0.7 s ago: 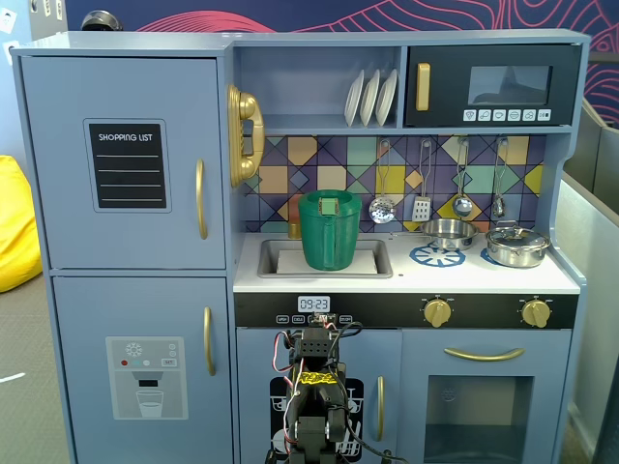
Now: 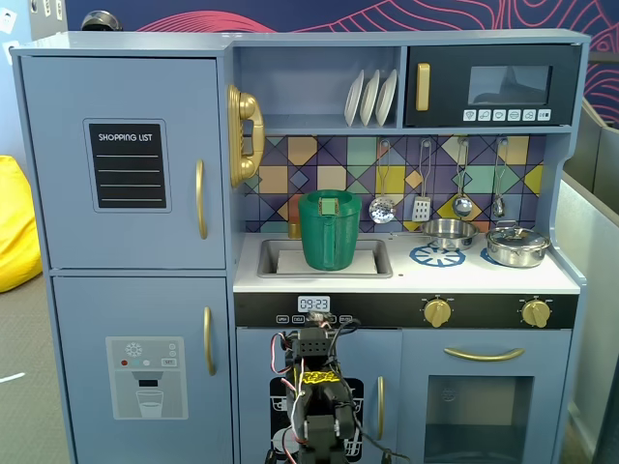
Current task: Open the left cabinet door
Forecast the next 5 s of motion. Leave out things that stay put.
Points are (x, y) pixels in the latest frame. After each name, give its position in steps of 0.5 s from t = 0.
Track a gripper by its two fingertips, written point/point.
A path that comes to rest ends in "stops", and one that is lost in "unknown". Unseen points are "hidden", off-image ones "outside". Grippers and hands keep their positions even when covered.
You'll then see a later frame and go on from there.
blue cabinet door with shopping list: (127, 163) (127, 163) (127, 163) (127, 163) (127, 163) (124, 167) (120, 170) (118, 171) (118, 171) (109, 175) (93, 181)
gripper: (319, 408)/(319, 408) (283, 313)/(282, 313) (240, 250)/(239, 251) (210, 206)/(204, 208) (204, 198)/(190, 204) (177, 207)/(165, 214) (167, 221)/(157, 231) (228, 207)/(218, 213) (236, 220)/(234, 221) (181, 233)/(181, 233) (148, 244)/(148, 244)

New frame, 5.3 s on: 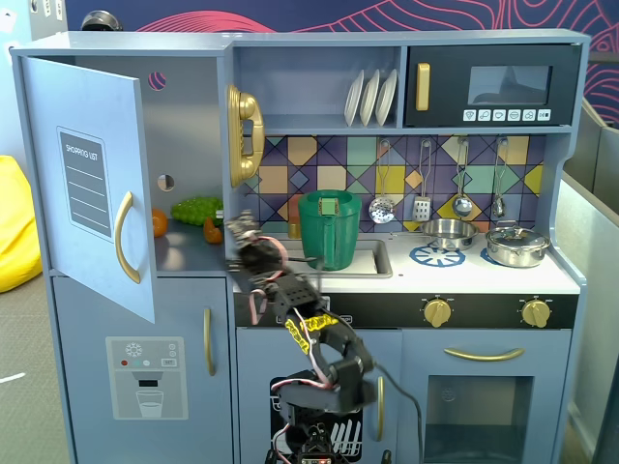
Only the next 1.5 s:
gripper: (240, 252)/(239, 252) (323, 378)/(323, 378) (328, 416)/(328, 415) (327, 416)/(327, 416)

